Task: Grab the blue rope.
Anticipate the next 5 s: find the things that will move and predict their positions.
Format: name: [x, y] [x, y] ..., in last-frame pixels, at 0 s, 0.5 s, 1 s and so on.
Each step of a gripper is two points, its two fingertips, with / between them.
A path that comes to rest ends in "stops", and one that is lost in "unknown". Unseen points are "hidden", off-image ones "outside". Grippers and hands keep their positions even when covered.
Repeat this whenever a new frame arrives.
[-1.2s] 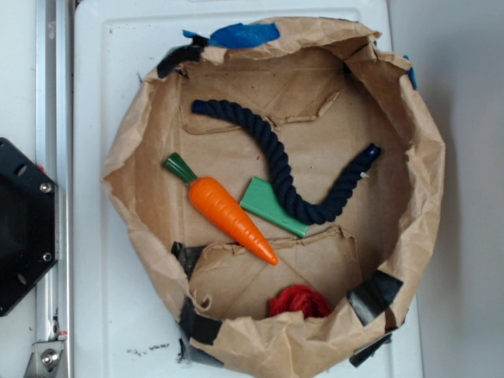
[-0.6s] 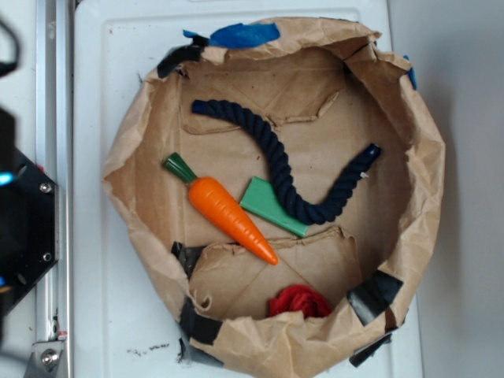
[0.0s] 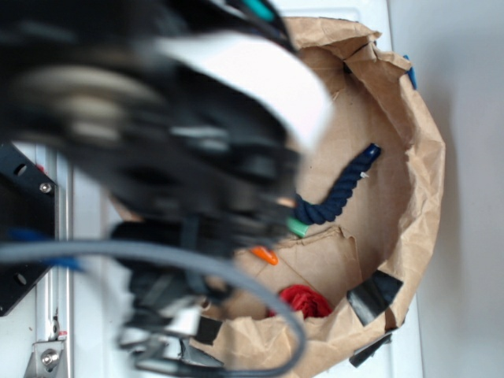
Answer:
robot's right gripper: [196, 153]/[178, 269] [269, 175]/[242, 266] [272, 158]/[244, 240] [282, 146]/[251, 224] [284, 123]/[240, 186] [295, 115]/[249, 168] [308, 113]/[267, 161] [318, 126]/[275, 171] [296, 145]/[264, 178] [283, 160]/[264, 179] [276, 167]/[264, 179]

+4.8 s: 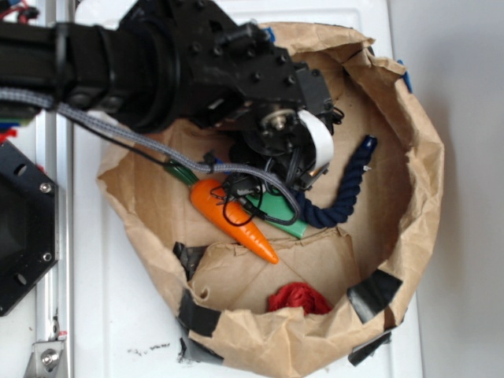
dark blue rope: [283, 172] [276, 172] [275, 172] [275, 172] [275, 172] [275, 172] [275, 172] [275, 172] [276, 172] [276, 174] [268, 181]
orange toy carrot: [222, 209] [212, 214] [208, 207] stops
robot's right gripper: [278, 165]/[264, 179] [267, 171]/[254, 184] [291, 160]/[278, 178] [307, 145]/[294, 166] [315, 129]/[287, 179] [320, 142]/[293, 215] [330, 162]/[312, 231] [336, 165]/[320, 230] [321, 175]/[308, 238] [315, 195]/[307, 231] [299, 211]/[293, 241]

